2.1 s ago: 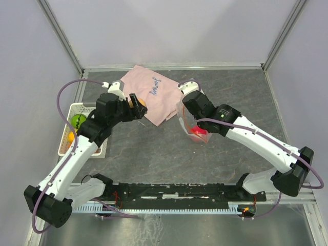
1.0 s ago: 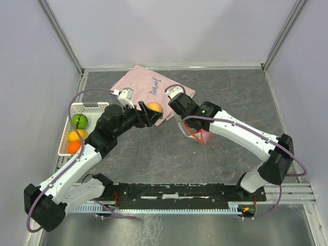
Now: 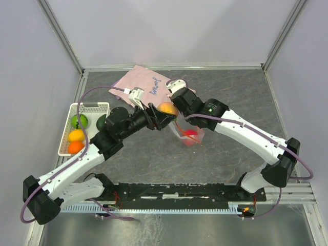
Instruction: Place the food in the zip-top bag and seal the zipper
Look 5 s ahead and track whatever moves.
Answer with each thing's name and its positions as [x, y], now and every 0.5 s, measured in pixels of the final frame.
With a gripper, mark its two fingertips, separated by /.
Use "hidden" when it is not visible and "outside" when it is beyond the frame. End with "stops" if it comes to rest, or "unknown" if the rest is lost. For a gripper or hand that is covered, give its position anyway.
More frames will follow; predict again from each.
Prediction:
peach: [168, 110] [165, 110] [162, 111] [153, 111] [155, 112] [156, 113] [156, 111] [155, 111] [157, 109] [159, 103] [162, 110]
clear zip-top bag with orange zipper: [187, 129] [187, 129] [188, 129] [182, 128] [182, 128] [183, 127] [182, 128] [182, 125] [182, 128] [179, 130] [178, 131]
robot's left gripper: [165, 113]/[175, 115] [162, 113]/[173, 113] [159, 116]/[170, 116] [148, 118]/[160, 117] [148, 121]/[159, 121] [154, 116]/[164, 116] [153, 116]/[164, 114] [152, 116]/[163, 115] [153, 116]/[164, 115] [158, 106]/[167, 106] [159, 115]/[169, 115]
robot's right gripper: [190, 110]/[190, 110] [190, 110]/[190, 110] [187, 113]/[187, 113] [173, 121]/[173, 121] [174, 117]/[174, 117] [182, 114]/[182, 114] [182, 114]/[183, 114] [188, 116]/[190, 114] [191, 113]/[191, 113] [185, 114]/[185, 114] [184, 114]/[184, 114]

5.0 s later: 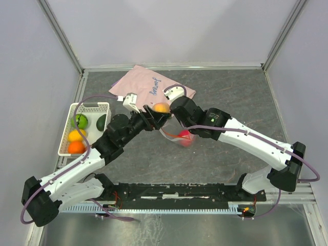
peach: [161, 109] [167, 116] [172, 123] [177, 126] [181, 124] stops
dark green avocado: [102, 122] [102, 122] [102, 122] [102, 122] [102, 122] hidden [102, 122] [102, 122] [102, 123] [106, 127] [107, 130]
small green watermelon: [79, 121] [79, 121] [79, 121] [79, 121] [79, 121] [79, 121] hidden hidden [80, 122] [85, 121] [89, 120]
red apple: [186, 138] [189, 137] [191, 136] [193, 135] [194, 135] stops
clear zip-top bag with orange zipper: [178, 131] [180, 131] [181, 130] [182, 129] [184, 125] [186, 122] stops
white plastic basket: [85, 130] [85, 130] [85, 130] [85, 130] [85, 130] [85, 130] [85, 130] [85, 130] [86, 130] [90, 130] [92, 130]
yellow lemon: [77, 136] [77, 136] [77, 136] [77, 136] [77, 136] [77, 136] [78, 135] [79, 135] [79, 135] [83, 133] [84, 132]
robot's left gripper: [159, 114]/[169, 114] [158, 122]/[170, 122] [163, 126]/[176, 128] [160, 124]/[175, 126] [147, 119]/[165, 119] [119, 117]/[136, 111] [94, 121]/[109, 111] [89, 128]/[101, 117] [96, 127]/[107, 118] [104, 128]/[115, 121] [101, 129]/[111, 123]
robot's right gripper: [184, 114]/[184, 114] [182, 114]/[182, 114] [180, 115]/[180, 115] [180, 116]/[180, 116] [188, 113]/[188, 113] [198, 110]/[198, 110] [198, 110]/[198, 110] stops

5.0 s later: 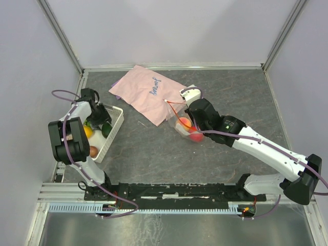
peach: [183, 124] [183, 124] [184, 124] [185, 124] [182, 126] [175, 128] [172, 130] [173, 131] [180, 130] [183, 129] [178, 130]
dark green avocado: [107, 130] [105, 131] [105, 130] [106, 123] [121, 116] [143, 114] [162, 116] [166, 120] [166, 120] [170, 126] [174, 136]
red apple: [196, 135] [196, 135] [196, 135] [197, 136] [195, 136] [190, 137] [186, 138] [185, 141] [191, 142] [191, 144] [188, 143]
clear zip-top bag with orange zipper: [184, 122] [184, 122] [185, 122] [185, 123] [183, 125] [179, 127] [178, 129] [179, 130] [182, 131] [182, 131] [179, 132]
robot's left gripper: [101, 129]/[111, 123] [98, 131]/[110, 124] [100, 134]/[110, 129] [99, 123]/[109, 118] [111, 114]/[121, 110] [136, 111]/[144, 110] [158, 111]/[165, 116] [165, 113]/[172, 122] [164, 115]/[170, 126] [162, 110]/[171, 121] [161, 108]/[172, 120]
robot's right gripper: [196, 111]/[196, 111] [195, 111]/[195, 111] [195, 112]/[195, 112] [195, 112]/[195, 112] [186, 117]/[186, 117] [182, 116]/[182, 116] [180, 116]/[180, 116] [181, 117]/[181, 117] [182, 117]/[182, 117] [181, 118]/[181, 118] [180, 120]/[180, 120]

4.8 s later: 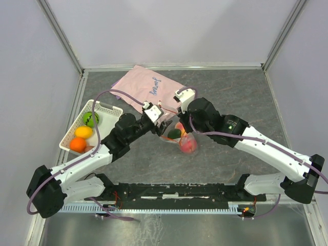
peach: [182, 129] [174, 131] [175, 129] [181, 126] [182, 126] stops
dark green avocado: [174, 134] [175, 139] [179, 136] [183, 133] [185, 134] [186, 135] stops
small green watermelon: [91, 119] [91, 119] [91, 119] [91, 119] hidden hidden [91, 120] [92, 119] [93, 116] [93, 114] [94, 113]
red apple: [188, 145] [188, 142] [191, 139] [193, 140] [194, 140] [195, 140] [197, 140] stops
robot's left gripper: [161, 107]/[172, 120] [157, 108]/[169, 118] [139, 112]/[153, 116] [125, 116]/[142, 115] [98, 118]/[115, 110] [86, 116]/[103, 110] [82, 118]/[98, 113] [87, 123]/[102, 118] [87, 123]/[101, 118] [86, 119]/[100, 114] [87, 119]/[102, 113]
robot's right gripper: [180, 120]/[180, 120] [180, 119]/[180, 119] [186, 115]/[186, 115] [192, 113]/[192, 113] [194, 114]/[194, 114] [196, 114]/[196, 114] [196, 114]/[196, 114] [194, 115]/[194, 115] [194, 116]/[194, 116] [193, 117]/[193, 117] [191, 118]/[191, 118]

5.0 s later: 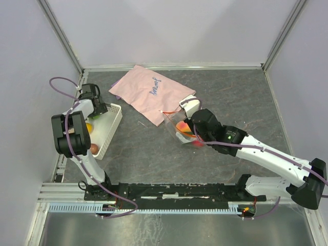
small green watermelon: [94, 113] [94, 111] [97, 95] [119, 97] [143, 102] [167, 115] [175, 118] [175, 119] [175, 120] [178, 127] [177, 125]
robot's left gripper: [87, 119]/[101, 113] [89, 118]/[102, 112] [89, 106]/[104, 100] [115, 106]/[130, 103] [140, 107]/[153, 109] [166, 115]/[177, 125] [171, 117]/[183, 127] [167, 120]/[181, 128] [166, 119]/[181, 127] [163, 121]/[179, 127] [156, 131]/[169, 132]
robot's right gripper: [191, 118]/[191, 118] [190, 119]/[190, 119] [190, 118]/[190, 118] [193, 113]/[193, 113] [195, 111]/[195, 111] [191, 113]/[191, 113] [190, 114]/[190, 114] [190, 114]/[190, 114] stops

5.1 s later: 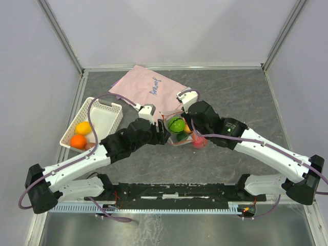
peach: [187, 127] [183, 126] [179, 131] [185, 123] [190, 124] [190, 123] [188, 124] [189, 122] stops
dark green avocado: [182, 136] [181, 135] [177, 135] [181, 132] [186, 132] [191, 134] [189, 135] [190, 134] stops
small green watermelon: [176, 125] [175, 124] [173, 125] [177, 118] [182, 120] [183, 124] [180, 125] [182, 124] stops
red apple: [199, 141] [195, 141] [189, 146] [194, 141] [201, 140] [206, 134] [203, 135] [205, 134] stops
orange: [78, 141] [78, 141] [78, 141] [78, 141] [78, 141] [78, 141] [78, 141] hidden [79, 142] [82, 141] [87, 137]
robot's left gripper: [157, 132]/[170, 133] [170, 128]/[170, 128] [173, 126]/[173, 126] [171, 121]/[171, 121] [170, 117]/[172, 118] [158, 115]/[169, 116] [120, 119]/[134, 115] [89, 125]/[104, 117] [72, 137]/[84, 125] [75, 143]/[86, 131] [81, 142]/[92, 130]
robot's right gripper: [188, 115]/[188, 115] [194, 113]/[194, 113] [199, 114]/[199, 114] [200, 111]/[200, 111] stops

